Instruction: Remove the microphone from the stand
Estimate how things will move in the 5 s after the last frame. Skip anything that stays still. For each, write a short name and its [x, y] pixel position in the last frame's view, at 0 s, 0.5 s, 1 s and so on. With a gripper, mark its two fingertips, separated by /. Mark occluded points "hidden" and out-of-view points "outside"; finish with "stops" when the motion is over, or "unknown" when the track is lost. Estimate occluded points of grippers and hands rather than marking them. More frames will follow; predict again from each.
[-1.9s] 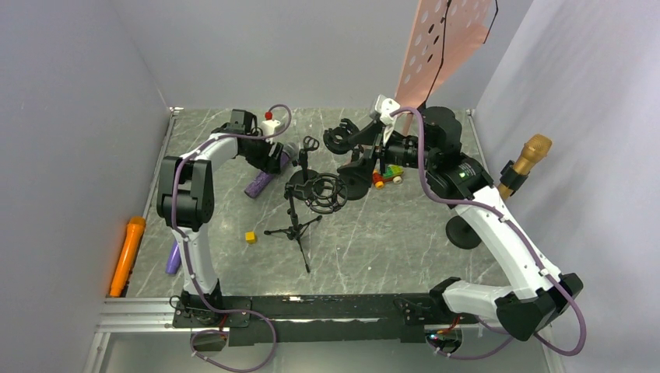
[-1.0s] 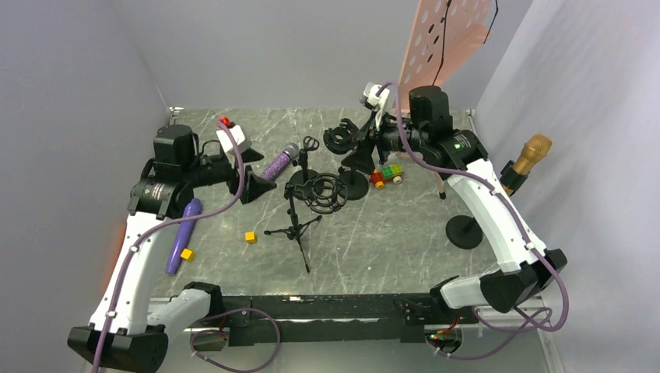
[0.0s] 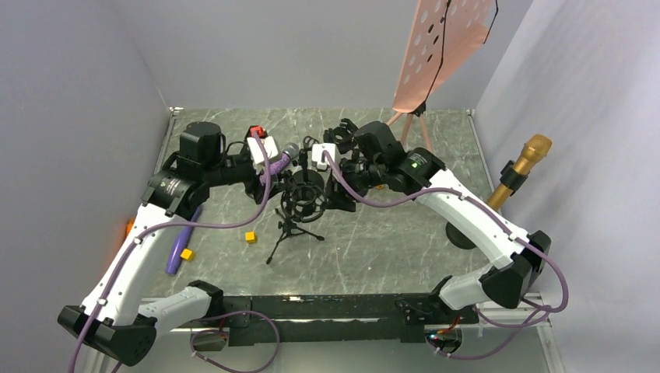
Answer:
black tripod stand with shock mount: [298, 215] [290, 218] [290, 218] [287, 220] [276, 227] [276, 227] [276, 227] [276, 227] [279, 225] stops
robot's left gripper: [278, 154]/[289, 186] [261, 157]/[275, 192] [241, 177]/[256, 212] [258, 172]/[271, 203] [264, 161]/[278, 190] [229, 133]/[254, 169] [243, 193]/[251, 235] [241, 198]/[247, 240] [248, 201]/[254, 240] stops
robot's right gripper: [326, 207]/[327, 186] [311, 222]/[308, 202] [322, 201]/[322, 183] [309, 227]/[305, 213] [294, 244]/[289, 231] [329, 228]/[328, 203] [321, 224]/[317, 208] [309, 219]/[304, 204] [298, 225]/[294, 211] [297, 225]/[294, 215] [297, 220]/[297, 219]

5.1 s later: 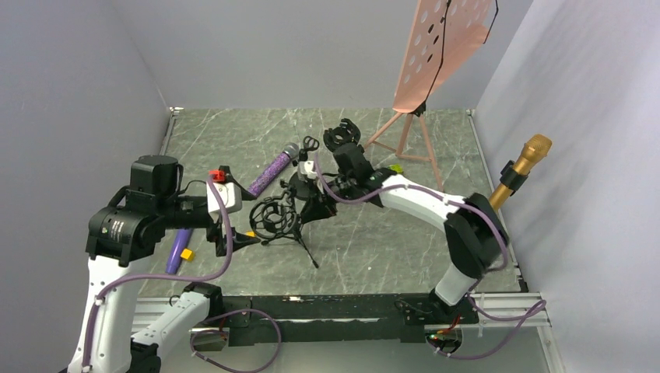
robot's left gripper: [256, 198]/[261, 237] [264, 189]/[269, 225] [263, 187]/[268, 224] [262, 188]/[268, 225] [259, 189]/[266, 225] [258, 188]/[266, 223] [258, 188]/[266, 223] [261, 189]/[268, 222] stops
robot's right gripper: [301, 219]/[301, 217] [300, 215]/[300, 211] [319, 218]/[317, 196] [317, 228]/[313, 211] [304, 218]/[303, 205] [303, 221]/[302, 210] [301, 218]/[300, 213] [300, 218]/[300, 213] [299, 217]/[299, 210] [306, 218]/[303, 196] [310, 232]/[304, 215]

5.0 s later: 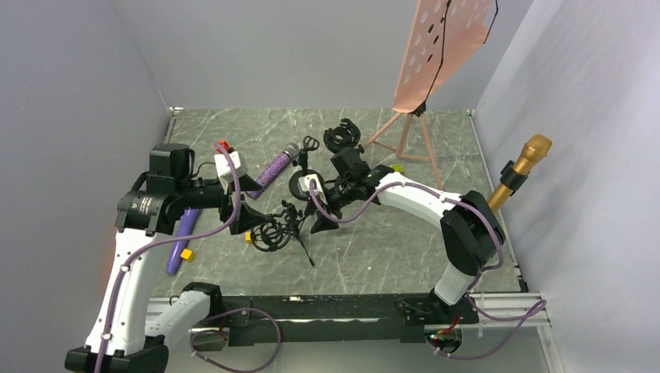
black tripod stand with shock mount: [282, 229] [282, 228] [282, 227] [282, 225] [283, 223] [283, 223] [283, 223] [280, 218] [277, 213] [280, 216] [283, 219]
robot's left gripper: [262, 188]/[270, 218] [260, 188]/[269, 218] [260, 188]/[269, 218] [260, 190]/[269, 219] [260, 189]/[270, 217] [270, 178]/[282, 195] [289, 198]/[298, 208] [288, 201]/[294, 208] [274, 184]/[280, 189] [271, 187]/[276, 194] [277, 185]/[287, 202]
robot's right gripper: [310, 232]/[305, 215] [302, 222]/[299, 207] [299, 216]/[298, 212] [301, 212]/[301, 208] [311, 213]/[313, 189] [326, 207]/[333, 178] [340, 198]/[350, 172] [344, 194]/[355, 167] stops

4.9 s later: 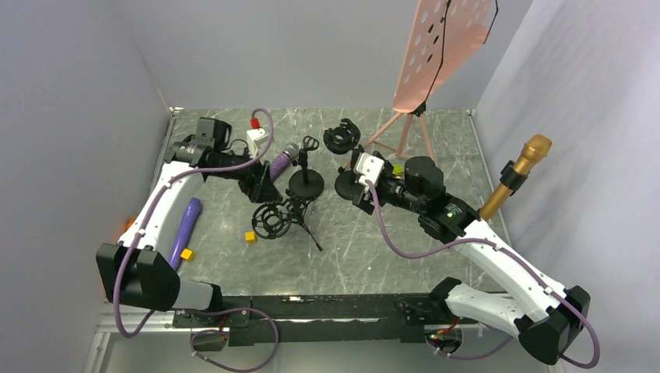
black tripod stand with shock mount: [283, 218] [282, 219] [276, 213] [265, 202] [259, 194] [255, 189] [257, 183] [256, 185] stops
purple glitter microphone with silver head: [272, 170] [272, 170] [272, 170] [271, 169] [265, 165] [249, 158] [238, 147] hidden hidden [197, 130] [189, 128]
robot's left gripper: [273, 183]/[283, 199] [292, 198]/[301, 210] [298, 201]/[302, 209] [278, 189]/[282, 198] [271, 182]/[275, 190] [263, 174]/[268, 182] [267, 149]/[274, 163] [264, 126]/[279, 149] [275, 131]/[286, 166] [294, 166]/[295, 207] [274, 180]/[278, 223]
robot's right gripper: [346, 194]/[358, 167] [348, 195]/[360, 169] [350, 194]/[362, 168] [351, 195]/[362, 169] [351, 196]/[363, 170] [351, 197]/[363, 170] [351, 194]/[362, 168] [355, 180]/[369, 152] [419, 132]/[448, 106] [530, 120]/[579, 122] [524, 138]/[564, 146]

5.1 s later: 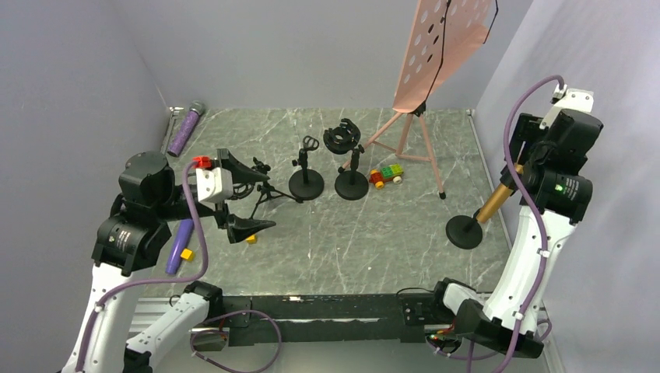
gold microphone: [513, 176] [479, 173] [445, 171] [400, 175] [353, 186] [346, 186] [343, 180] [343, 178] [340, 157] [335, 121] [329, 88]
black round-base stand with clip: [480, 212] [444, 210] [408, 208] [371, 211] [342, 220] [337, 222] [338, 221] [339, 219] [337, 217] [331, 214] [325, 211]
robot's left gripper: [270, 178]/[276, 220] [271, 177]/[277, 218] [280, 180]/[283, 221] [284, 168]/[287, 202] [307, 170]/[311, 207] [321, 173]/[325, 206] [331, 176]/[331, 205] [333, 188]/[332, 196] [333, 183]/[332, 196] [335, 173]/[335, 191] [313, 111]/[322, 146]
robot's right gripper: [521, 147]/[557, 155] [509, 158]/[527, 162] [455, 159]/[468, 157] [380, 168]/[384, 156] [331, 201]/[328, 185] [329, 195]/[328, 179] [326, 188]/[327, 172] [326, 186]/[326, 170] [320, 158]/[322, 143] [325, 96]/[330, 78] [308, 84]/[312, 70]

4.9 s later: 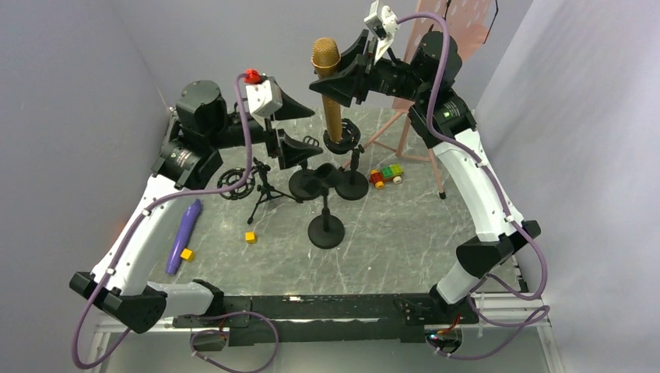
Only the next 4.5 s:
gold microphone: [330, 89] [316, 88] [282, 94] [234, 146] [191, 221] [200, 225] [209, 229] [219, 233] stops
robot's left gripper: [315, 114]/[323, 149] [322, 106]/[331, 134] [320, 118]/[322, 130] [211, 137]/[223, 145] [193, 221]/[204, 222] [198, 236]/[208, 237] [205, 243]/[214, 243] [206, 242]/[218, 241] [203, 216]/[215, 215] [193, 161]/[212, 168]
robot's right gripper: [309, 84]/[314, 70] [296, 85]/[298, 70] [287, 100]/[291, 66] [320, 111]/[327, 77] [320, 111]/[328, 80] [321, 114]/[329, 82] [320, 115]/[329, 83] [321, 116]/[329, 85] [321, 118]/[330, 87] [327, 122]/[339, 90]

